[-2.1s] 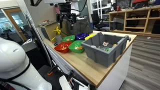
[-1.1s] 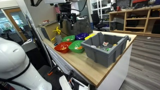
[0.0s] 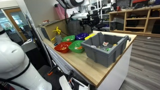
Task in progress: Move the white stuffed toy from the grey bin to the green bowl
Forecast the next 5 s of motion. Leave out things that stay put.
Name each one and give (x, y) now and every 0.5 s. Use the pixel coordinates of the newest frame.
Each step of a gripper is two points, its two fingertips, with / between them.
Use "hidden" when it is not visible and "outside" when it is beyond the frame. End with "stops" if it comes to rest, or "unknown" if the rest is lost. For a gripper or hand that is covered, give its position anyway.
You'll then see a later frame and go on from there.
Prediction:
gripper: (92, 31)/(84, 30) (104, 30)/(97, 29) (109, 33)/(101, 32) (112, 35)/(104, 34) (116, 40)/(108, 38) (113, 44)/(106, 41) (111, 43)/(105, 40) (112, 44)/(106, 42) (112, 46)/(105, 43) (111, 46)/(106, 43) (111, 46)/(109, 45)

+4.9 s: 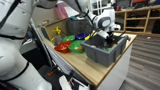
gripper: (111, 46)/(108, 44) (109, 45)/(109, 45) (108, 37)/(108, 37) (108, 38)/(105, 38) (110, 40)/(103, 39) (110, 42)/(104, 39) (112, 41)/(106, 37) (111, 42)/(107, 38) (111, 44)/(106, 39) (110, 46)/(106, 42) (107, 45)/(105, 43)

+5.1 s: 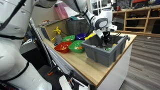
white stuffed toy: (105, 44) (105, 43) (105, 42) (103, 37) (102, 32) (100, 27) (93, 28) (88, 32) (84, 36) (81, 39) (79, 42)
gripper: (107, 44)/(105, 43) (106, 42)/(106, 42) (106, 40)/(106, 40) (108, 34)/(108, 34) (106, 28)/(106, 28) (101, 26)/(101, 26) (94, 27)/(94, 27) (89, 30)/(89, 30) (85, 34)/(85, 34) (83, 37)/(82, 37) (80, 41)/(79, 41)

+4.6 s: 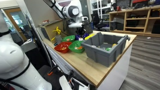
white stuffed toy: (81, 39) (78, 43) (78, 44) (78, 45) stops
gripper: (82, 38)/(82, 38) (79, 41)/(79, 41) (78, 42)/(78, 42) (79, 41)/(76, 41) (82, 38)/(75, 39) (86, 35)/(79, 36) (88, 38)/(81, 37) (89, 38)/(82, 37) (90, 38)/(83, 37) (89, 37)/(83, 36) (89, 27)/(82, 27)

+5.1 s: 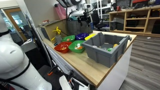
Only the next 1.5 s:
gripper: (89, 26)/(82, 26) (89, 21)/(82, 22) (84, 16)/(79, 18) (82, 13)/(76, 15)

